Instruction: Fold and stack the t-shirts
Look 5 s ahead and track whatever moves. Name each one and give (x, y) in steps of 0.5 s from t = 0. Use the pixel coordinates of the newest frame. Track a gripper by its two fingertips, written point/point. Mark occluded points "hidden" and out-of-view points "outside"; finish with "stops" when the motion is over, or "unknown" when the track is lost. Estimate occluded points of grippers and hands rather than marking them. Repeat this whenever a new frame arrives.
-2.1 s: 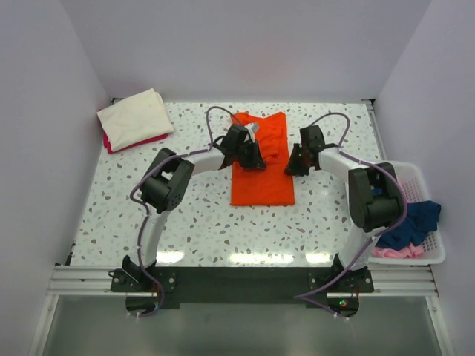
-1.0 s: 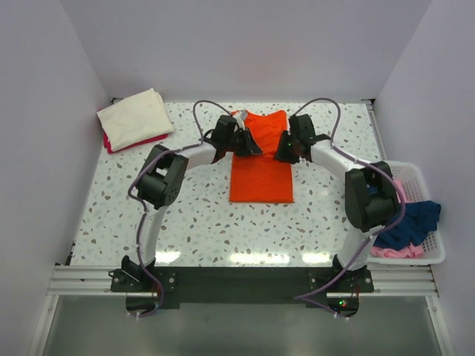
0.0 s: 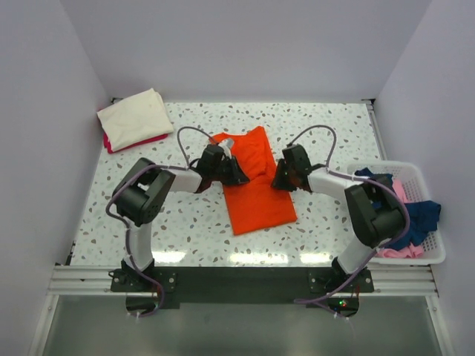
orange t-shirt: (255, 182) (248, 197) (246, 202) stops
robot's left gripper: (247, 180)/(248, 180) (241, 199)/(244, 198) (214, 156)/(219, 154) (213, 169)/(217, 167) (217, 175)/(221, 173) (222, 185)/(224, 184) stops
robot's right gripper: (272, 186)/(277, 187) (263, 216)/(270, 217) (250, 154)/(259, 155) (232, 150)/(241, 149) (222, 142)/(231, 138) (227, 151)/(232, 149) (233, 149)/(237, 148) (236, 145)/(238, 145) (240, 143)/(250, 143) (254, 143)/(264, 144) (249, 157)/(258, 156)

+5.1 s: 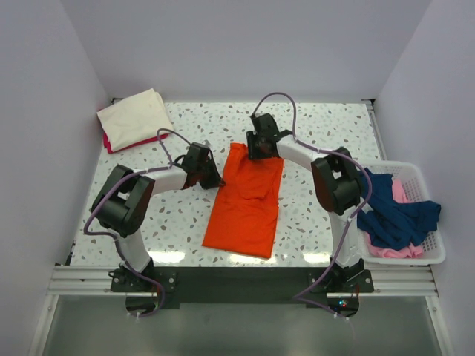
orange t-shirt: (246, 202) (246, 202) (246, 202) (246, 202) (246, 202) (246, 202) (246, 202) (246, 200) (246, 195) (247, 192) (248, 191)
robot's left gripper: (224, 184)/(224, 184) (224, 184)/(224, 184) (224, 184)/(224, 184) (224, 183)/(224, 183) (224, 183)/(224, 183) (224, 183)/(224, 183) (224, 183)/(224, 183) (223, 183)/(226, 182) (219, 173)/(226, 170) (210, 185)/(218, 182) (204, 206)/(213, 204)
robot's right gripper: (250, 157)/(257, 156) (253, 159)/(254, 159) (256, 158)/(258, 158) (253, 162)/(261, 161) (258, 165)/(258, 165) (260, 162)/(260, 162) (265, 168)/(265, 168) (265, 169)/(265, 169) (257, 161)/(258, 161) (250, 152)/(261, 152) (268, 148)/(286, 150)

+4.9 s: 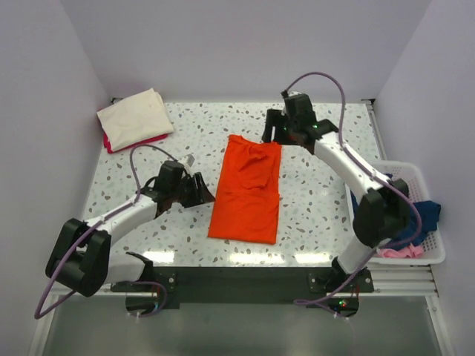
orange t-shirt: (248, 191) (248, 191) (248, 191) (248, 191) (248, 192) (248, 194) (248, 201) (249, 199) (249, 188) (248, 175) (248, 166)
robot's left gripper: (205, 201)/(214, 199) (207, 228)/(216, 227) (208, 233)/(215, 232) (207, 236)/(212, 235) (211, 236)/(213, 236) (212, 240)/(212, 240) (216, 252)/(216, 252) (222, 233)/(222, 233) (225, 192)/(225, 192) (225, 143)/(225, 143) (223, 139)/(225, 137)
robot's right gripper: (263, 138)/(281, 139) (277, 219)/(290, 222) (272, 233)/(283, 237) (269, 239)/(276, 243) (272, 243)/(274, 244) (276, 243)/(276, 243) (284, 250)/(284, 250) (289, 235)/(289, 235) (280, 193)/(280, 193) (265, 142)/(265, 142) (273, 146)/(273, 146)

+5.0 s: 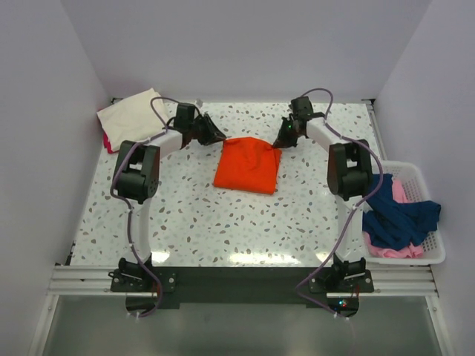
orange t-shirt: (249, 165) (253, 161) (254, 161) (254, 162) (254, 165) (257, 184) (259, 192) (259, 191) (259, 189) stops
robot's left gripper: (223, 139)/(225, 137) (219, 143)/(225, 138) (218, 147)/(225, 142) (228, 143)/(232, 141) (239, 162)/(240, 162) (231, 186)/(231, 186) (232, 181)/(233, 180) (243, 171)/(244, 171) (236, 169)/(238, 168) (232, 161)/(235, 160) (248, 198)/(249, 197)
robot's right gripper: (274, 146)/(274, 146) (277, 132)/(277, 132) (286, 143)/(289, 144) (282, 136)/(291, 139) (260, 163)/(270, 164) (262, 187)/(273, 187) (265, 181)/(276, 181) (282, 184)/(291, 185) (283, 181)/(290, 183) (280, 166)/(286, 168) (257, 168)/(262, 170)

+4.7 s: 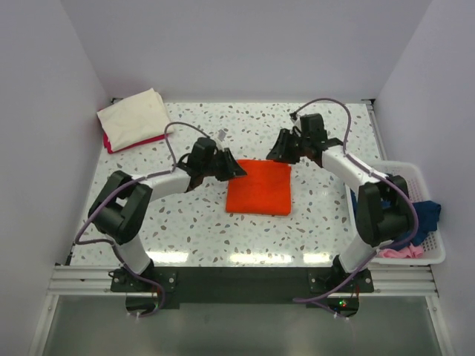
orange t-shirt: (259, 187) (259, 187) (259, 187) (260, 187) (260, 187) (252, 181) (229, 163) (195, 127) (175, 110) (164, 102) (157, 98)
robot's left gripper: (244, 174)/(246, 174) (247, 201)/(248, 201) (223, 189)/(233, 185) (225, 183)/(238, 180) (233, 177)/(242, 176) (237, 175)/(237, 175) (206, 150)/(206, 150) (176, 107)/(176, 107) (158, 92)/(158, 92) (149, 87)/(149, 87) (145, 80)/(145, 80)
robot's right gripper: (268, 158)/(274, 160) (258, 173)/(262, 175) (263, 167)/(266, 170) (263, 166)/(267, 169) (263, 166)/(267, 169) (263, 159)/(271, 165) (254, 159)/(264, 162) (246, 181)/(257, 183) (249, 193)/(259, 194) stops

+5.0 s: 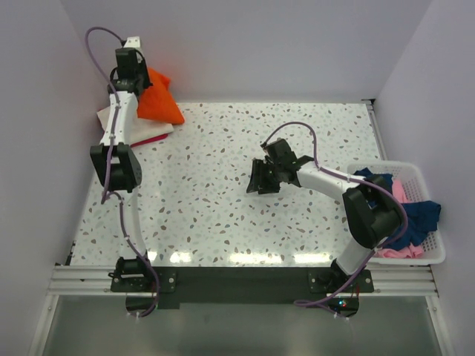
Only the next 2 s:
orange t-shirt: (157, 97) (147, 98) (142, 107) stops
robot's left gripper: (145, 79)/(145, 79) (127, 81)/(127, 81) (110, 97)/(127, 89) (128, 107)/(144, 97) (188, 164)/(206, 161)
robot's right gripper: (248, 191)/(258, 192) (248, 191)/(258, 192) (248, 191)/(259, 192) (254, 180)/(265, 180) (268, 173)/(280, 173)

